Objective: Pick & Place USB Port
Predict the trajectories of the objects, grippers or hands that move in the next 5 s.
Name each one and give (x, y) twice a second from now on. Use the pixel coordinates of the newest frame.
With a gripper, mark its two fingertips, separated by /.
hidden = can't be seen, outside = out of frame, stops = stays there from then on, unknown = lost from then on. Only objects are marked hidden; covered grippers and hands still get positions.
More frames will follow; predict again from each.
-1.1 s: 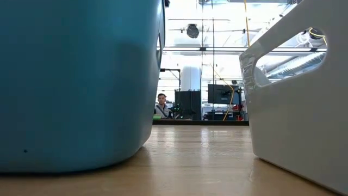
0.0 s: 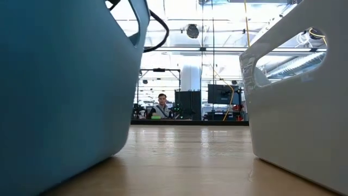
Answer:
black robot gripper: (82, 90)/(103, 87) (79, 76)/(106, 68) (116, 38)/(156, 27) (175, 50)/(206, 50) (234, 62)/(257, 73) (266, 75)/(288, 88) (281, 89)/(305, 97) (296, 103)/(322, 107) (302, 109)/(329, 111) stops

